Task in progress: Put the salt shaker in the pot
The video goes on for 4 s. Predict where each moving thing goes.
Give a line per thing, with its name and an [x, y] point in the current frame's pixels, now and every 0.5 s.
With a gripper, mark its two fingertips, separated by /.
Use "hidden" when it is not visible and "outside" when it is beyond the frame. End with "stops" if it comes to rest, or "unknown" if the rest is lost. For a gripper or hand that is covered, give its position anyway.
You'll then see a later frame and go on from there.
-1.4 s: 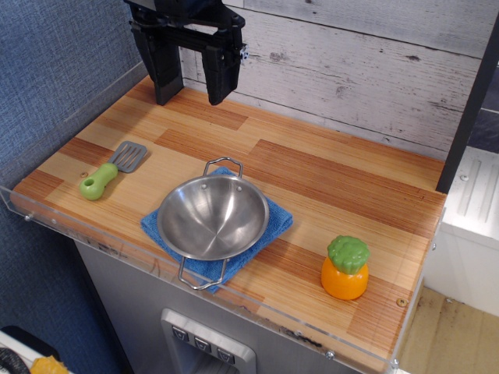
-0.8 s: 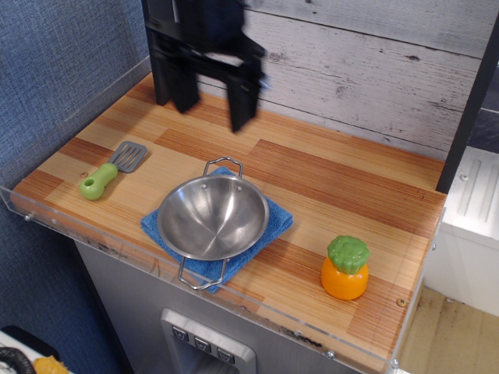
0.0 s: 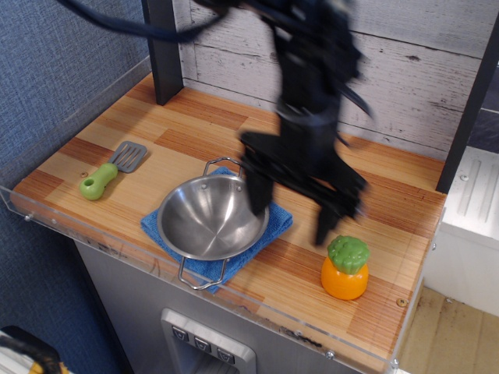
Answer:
orange and green salt shaker: [345, 268] [342, 265] [339, 262] [306, 246] [253, 222] [200, 199] [204, 224] [208, 227] [209, 228]
black robot gripper: [258, 214]/[320, 244] [281, 231]/[338, 258] [305, 248]/[355, 273] [284, 241]/[329, 264] [233, 218]/[275, 238] [182, 195]/[221, 213] [183, 220]/[223, 236] [184, 212]/[235, 231] [156, 161]/[212, 185]

